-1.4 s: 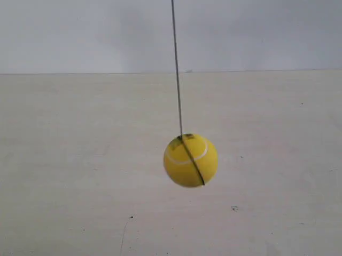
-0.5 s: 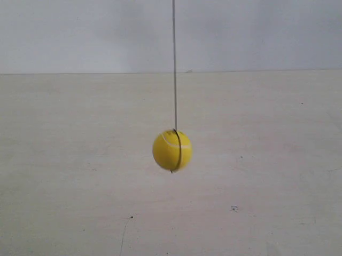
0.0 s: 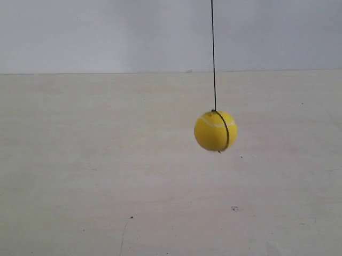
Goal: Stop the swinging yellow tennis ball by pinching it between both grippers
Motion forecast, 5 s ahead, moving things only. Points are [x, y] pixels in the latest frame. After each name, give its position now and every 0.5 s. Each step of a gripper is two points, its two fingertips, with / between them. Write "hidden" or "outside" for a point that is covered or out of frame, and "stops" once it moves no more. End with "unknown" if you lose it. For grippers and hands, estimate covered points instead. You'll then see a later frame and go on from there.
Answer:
yellow tennis ball: [215, 131] [220, 140] [224, 150] [218, 152] [194, 145] [173, 132] [165, 95] [180, 94] [168, 105] [198, 39] [220, 84]
robot's left gripper: outside outside [34, 62]/[37, 63] [77, 82]/[78, 84] [99, 98]/[100, 99] [104, 98]/[106, 100] [136, 121]/[137, 122] [136, 115]/[137, 116] [146, 113]/[147, 115] [149, 94]/[150, 96] [164, 99]/[165, 101]
robot's right gripper: outside outside [313, 96]/[313, 96] [298, 119]/[298, 119] [248, 148]/[248, 148] [236, 160]/[236, 160] [233, 162]/[233, 162] [224, 152]/[224, 152] [217, 132]/[217, 132] [213, 119]/[213, 119] [212, 118]/[212, 118]

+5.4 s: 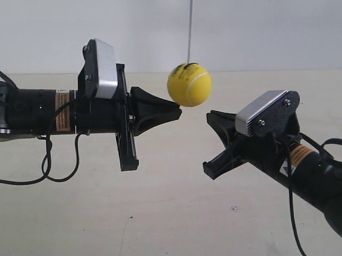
yellow tennis ball: [189, 85] [200, 89] [211, 94] [214, 82] [185, 71] [196, 69] [189, 86] [186, 92] [186, 92] [187, 92] [195, 92]
robot's left gripper: [178, 110]/[178, 112] [178, 109]/[179, 112] [166, 90]/[167, 92] [168, 89]/[169, 91] [168, 89]/[169, 91] [166, 87]/[167, 90] [165, 88]/[166, 91] [166, 87]/[167, 90] [166, 87]/[167, 89] [166, 87]/[167, 89] [141, 78]/[142, 80]
robot's right gripper: [212, 118]/[212, 118] [212, 117]/[212, 117] [216, 106]/[216, 106] [211, 108]/[211, 108] [212, 99]/[212, 99] [213, 100]/[213, 100] [219, 95]/[219, 95] [211, 96]/[211, 96] [210, 96]/[210, 96] [210, 96]/[210, 96] [232, 90]/[232, 90]

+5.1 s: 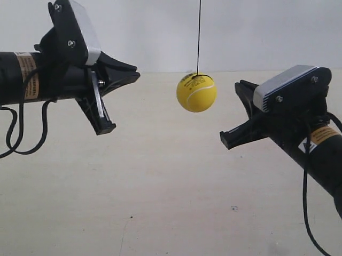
yellow tennis ball: [197, 92] [190, 93] [189, 95] [194, 98] [189, 101] [187, 102] [192, 101] [188, 106] [191, 105] [192, 102] [187, 105]
robot's left gripper: [134, 73]/[135, 75] [113, 48]/[115, 51] [40, 8]/[43, 12] outside outside outside stops
robot's right gripper: [240, 88]/[240, 88] [261, 81]/[261, 81] [328, 9]/[328, 9] outside outside outside outside outside outside outside outside

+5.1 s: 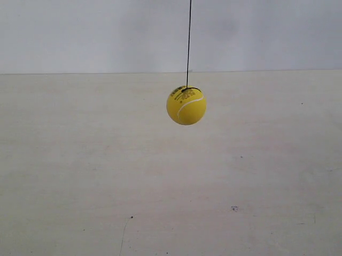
yellow tennis ball: [186, 105] [192, 102] [194, 97] [187, 106] [188, 106] [192, 102] [187, 106] [190, 102] [183, 124] [188, 110] [186, 115]

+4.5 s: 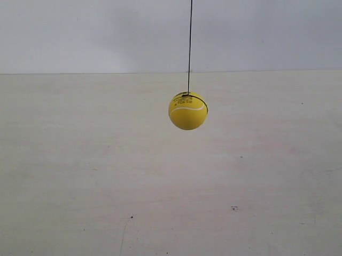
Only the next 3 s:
yellow tennis ball: [188, 110] [186, 115] [185, 119] [185, 124] [186, 128] [188, 126] [191, 107]

